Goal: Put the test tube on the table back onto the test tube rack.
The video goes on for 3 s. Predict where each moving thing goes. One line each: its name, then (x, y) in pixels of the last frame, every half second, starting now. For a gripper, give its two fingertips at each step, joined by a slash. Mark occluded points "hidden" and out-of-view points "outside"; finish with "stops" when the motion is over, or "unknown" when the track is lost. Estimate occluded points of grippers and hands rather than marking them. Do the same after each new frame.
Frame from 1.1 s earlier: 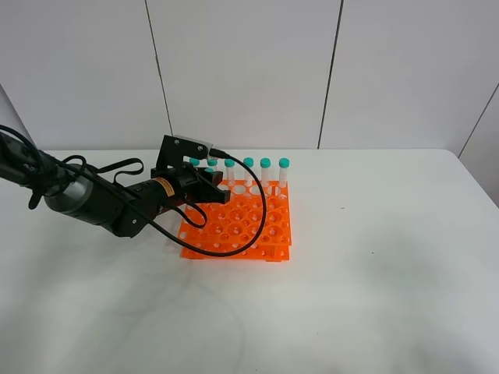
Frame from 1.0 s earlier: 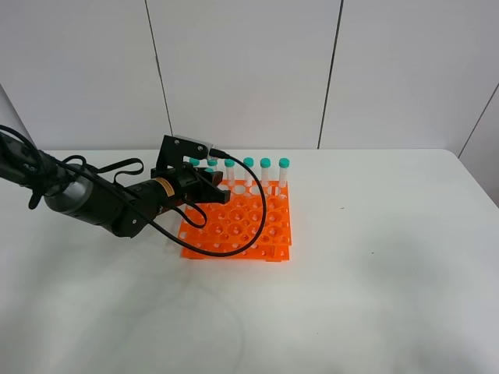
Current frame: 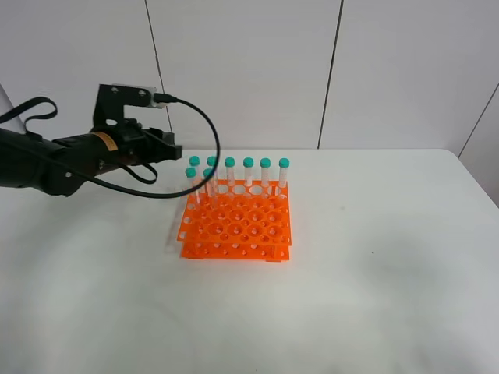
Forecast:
black robot gripper: (181, 152)/(173, 139) (130, 173)/(116, 160) (79, 193)/(59, 182) (28, 214)/(2, 203) outside outside outside

